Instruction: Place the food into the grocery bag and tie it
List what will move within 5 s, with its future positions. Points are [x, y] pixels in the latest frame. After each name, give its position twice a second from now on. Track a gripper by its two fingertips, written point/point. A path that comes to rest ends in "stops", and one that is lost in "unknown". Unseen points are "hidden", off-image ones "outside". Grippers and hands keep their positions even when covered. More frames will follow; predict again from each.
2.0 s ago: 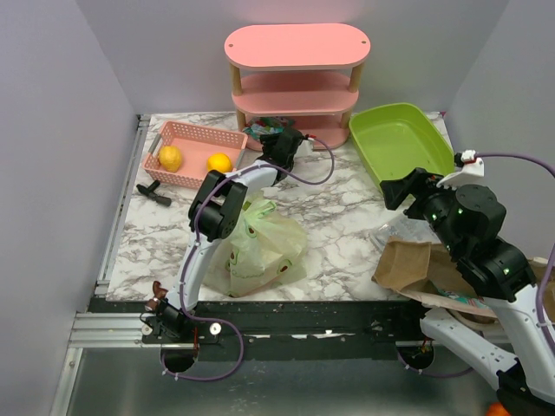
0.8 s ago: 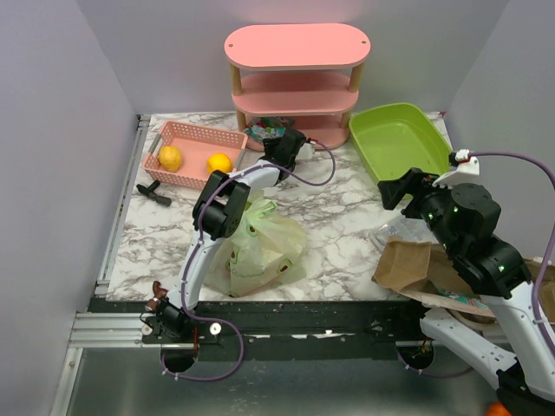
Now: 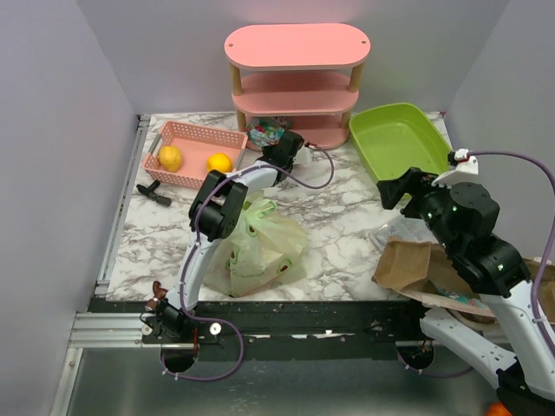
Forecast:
teal snack packet: [268, 133] [275, 147] [293, 163] [304, 176] [306, 187] [309, 198] [314, 210] [315, 223] [315, 229] [316, 235] [351, 218]
bright yellow lemon: [219, 163] [209, 181] [209, 182] hidden hidden hidden hidden hidden hidden hidden hidden
robot's left gripper: [264, 149]/[264, 149] [274, 162]/[274, 162] [282, 158]/[282, 158] [287, 164]/[287, 164] [290, 168]/[290, 168] [293, 189]/[293, 189] [300, 202]/[300, 202] [305, 215]/[305, 215] [310, 218]/[310, 218] [309, 220]/[309, 220] [308, 209]/[309, 212]
robot's right gripper: [381, 181]/[409, 185] [388, 177]/[414, 182] [389, 179]/[413, 187] [373, 179]/[398, 188] [363, 191]/[390, 192] [349, 202]/[372, 191] [338, 210]/[357, 192] [330, 215]/[346, 194] [323, 222]/[335, 202] [319, 227]/[323, 212] [321, 219]/[321, 219]

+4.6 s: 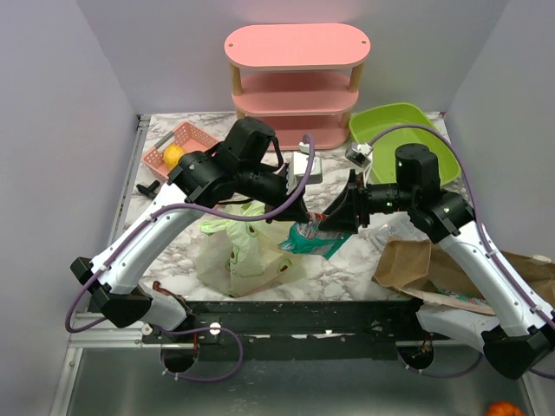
teal snack packet: [316, 236] [360, 213] [404, 191] [446, 172] [473, 172] [476, 173] [478, 172] [481, 169] [480, 166] [462, 165] [427, 161]
knotted green plastic bag: [255, 246] [255, 246] [255, 246] [255, 246] [255, 246] [255, 246] [255, 246] [255, 246] [252, 246] [236, 244] [228, 243]
brown tote bag: [462, 281] [462, 281] [462, 281] [462, 281] [462, 281] [462, 280] [457, 275] [425, 253] [369, 217] [338, 196] [322, 178]
robot's left gripper: [309, 219]/[309, 219] [301, 190]/[307, 219] [297, 173]/[314, 206] [374, 211]/[391, 241] [412, 212]/[426, 242] [437, 227]/[454, 254] [427, 235]/[428, 236] [385, 193]/[386, 194] [325, 154]/[326, 154] [287, 141]/[288, 141] [277, 134]/[278, 135]
robot's right gripper: [320, 225]/[322, 216] [324, 216]/[324, 215] [393, 176]/[393, 176] [464, 164]/[464, 164] [487, 162]/[487, 162] [489, 165]/[489, 165] [489, 166]/[489, 166] [499, 160]/[499, 160] [494, 159]/[494, 159] [473, 154]/[473, 154] [441, 155]/[441, 155]

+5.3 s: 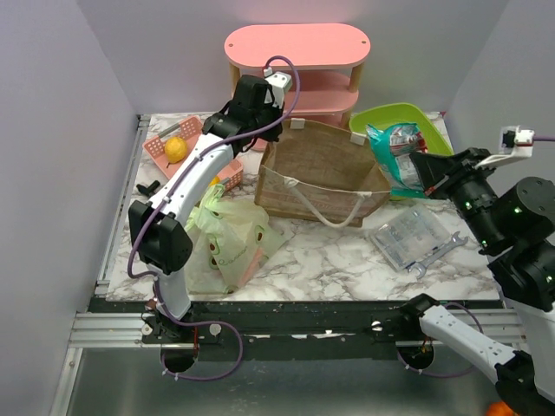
teal snack packet: [398, 159] [360, 141] [329, 166] [313, 185] [311, 185] [311, 185] hidden [311, 185] stops
robot's left gripper: [279, 129]/[280, 129] [271, 112]/[299, 123] [233, 112]/[268, 121] [194, 164]/[231, 170] [158, 207]/[196, 204] [124, 226]/[161, 211] [119, 232]/[151, 211] stops
robot's right gripper: [414, 151]/[414, 151] [365, 133]/[365, 133] [341, 123]/[356, 123] [319, 126]/[340, 122] [290, 143]/[311, 138] [225, 166]/[252, 161] [198, 188]/[232, 184] [187, 206]/[220, 202] [195, 225]/[223, 219] [209, 221]/[212, 221] [208, 203]/[211, 202]

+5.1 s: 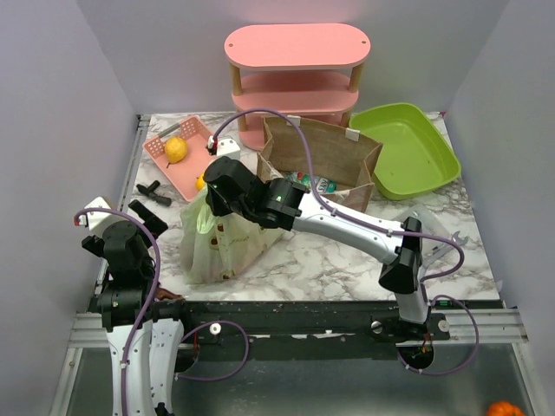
knotted green plastic bag: [226, 236] [214, 206] [209, 146] [255, 116] [291, 121] [341, 115] [328, 125] [315, 135] [307, 145] [315, 152] [313, 165]
robot's right gripper: [208, 199]/[210, 199] [197, 174]/[199, 174] [196, 97]/[199, 96] [252, 47]/[255, 47] [298, 58]/[300, 58] [322, 63]/[324, 63] [303, 69]/[306, 69] [321, 75]/[323, 75] [339, 99]/[341, 99] [360, 115]/[362, 116] [307, 139]/[309, 138]

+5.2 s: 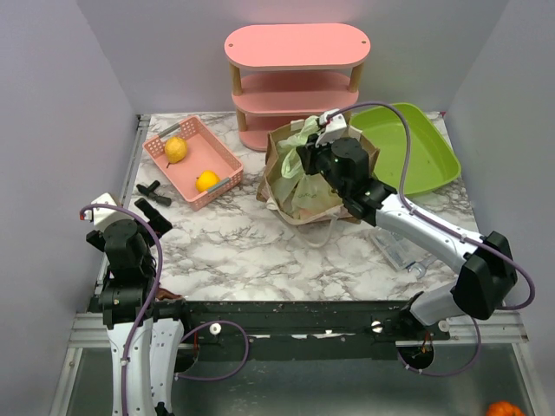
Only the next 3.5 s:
robot's left gripper: [124, 231]/[154, 210] [123, 230]/[154, 209] [123, 230]/[154, 209] [123, 230]/[154, 209] [125, 229]/[155, 209] [140, 219]/[171, 204] [170, 221]/[201, 216] [177, 223]/[208, 221]
robot's right gripper: [298, 148]/[300, 147] [296, 162]/[298, 162] [293, 155]/[303, 152] [295, 158]/[321, 152] [318, 160]/[350, 155] [350, 175]/[379, 174] [349, 185]/[378, 184] [356, 211]/[380, 207]

